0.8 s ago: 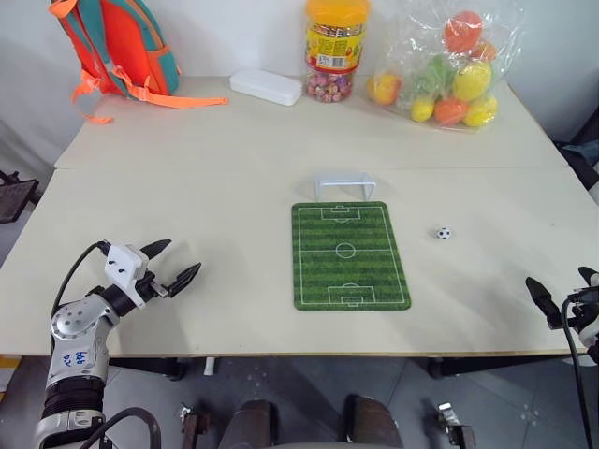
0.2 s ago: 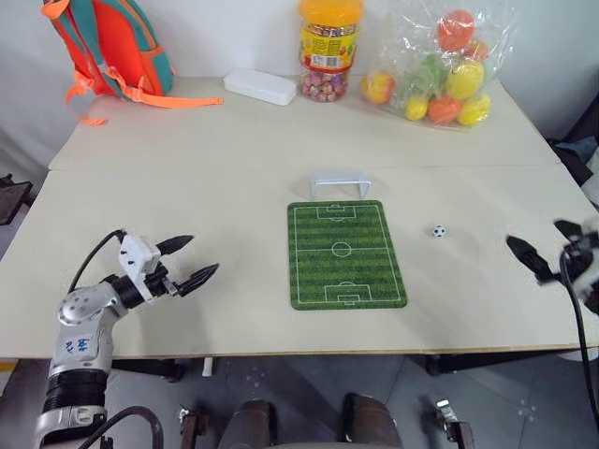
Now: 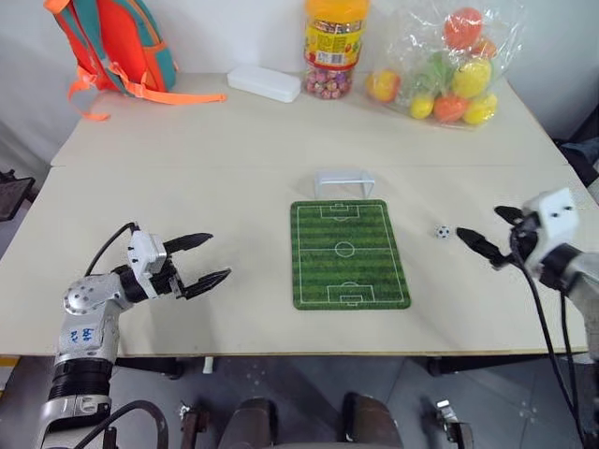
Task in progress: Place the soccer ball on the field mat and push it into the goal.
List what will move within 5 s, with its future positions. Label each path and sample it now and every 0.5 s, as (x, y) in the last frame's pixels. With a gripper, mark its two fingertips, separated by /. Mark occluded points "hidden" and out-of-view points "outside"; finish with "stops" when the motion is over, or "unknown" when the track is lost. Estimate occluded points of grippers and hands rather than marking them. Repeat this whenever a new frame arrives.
small black-and-white soccer ball: (442, 232) (440, 231) hidden (366, 246) (355, 265) (344, 287) (345, 290) (346, 289) (346, 288) (343, 273) (342, 239)
left gripper: (213, 235)/(231, 270) (215, 249)/(229, 289) (215, 249)/(228, 291) (226, 254)/(235, 298) (235, 269)/(239, 314) (235, 277)/(237, 323) (233, 275)/(236, 321) (234, 270)/(238, 317) (235, 267)/(239, 313) (235, 265)/(239, 310) (233, 263)/(237, 309)
right gripper: (456, 229)/(494, 209) (430, 234)/(460, 215) (425, 231)/(440, 219) (383, 243)/(389, 232) (343, 273)/(345, 259) (334, 296)/(334, 281) (335, 303)/(334, 281) (330, 302)/(330, 271) (334, 299)/(334, 283) (339, 285)/(339, 280) (352, 248)/(353, 244)

